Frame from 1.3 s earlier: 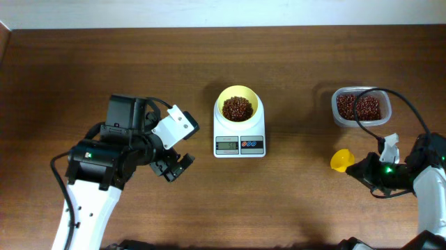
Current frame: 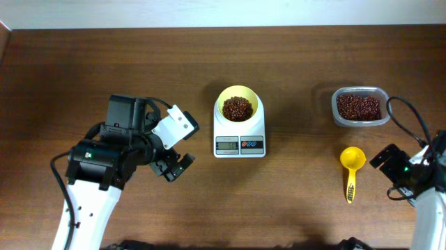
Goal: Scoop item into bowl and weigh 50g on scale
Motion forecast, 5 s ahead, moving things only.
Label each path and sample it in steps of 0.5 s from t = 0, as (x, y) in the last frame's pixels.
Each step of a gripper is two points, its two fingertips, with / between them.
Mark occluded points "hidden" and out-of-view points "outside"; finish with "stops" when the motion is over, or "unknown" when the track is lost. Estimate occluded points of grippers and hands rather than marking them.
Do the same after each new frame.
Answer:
robot's right gripper: (377, 158)/(403, 185) (333, 120)/(364, 125) (289, 132)/(316, 134) (283, 142)/(309, 140) (276, 149)/(306, 134) (289, 161)/(322, 146) (310, 168)/(346, 160) (316, 182)/(353, 172) (317, 187)/(354, 179) (311, 165)/(347, 157) (306, 158)/(340, 149)

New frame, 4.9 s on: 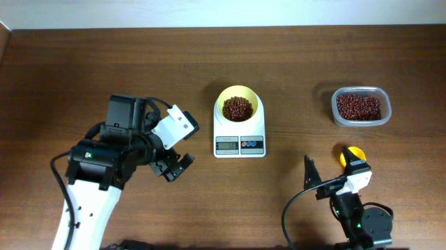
robot's left gripper: (170, 129)/(193, 159) (170, 129)/(193, 159) (170, 129)/(193, 159) (170, 129)/(193, 159) (164, 120)/(192, 150) (133, 146)/(170, 157) (125, 150)/(163, 155) stops

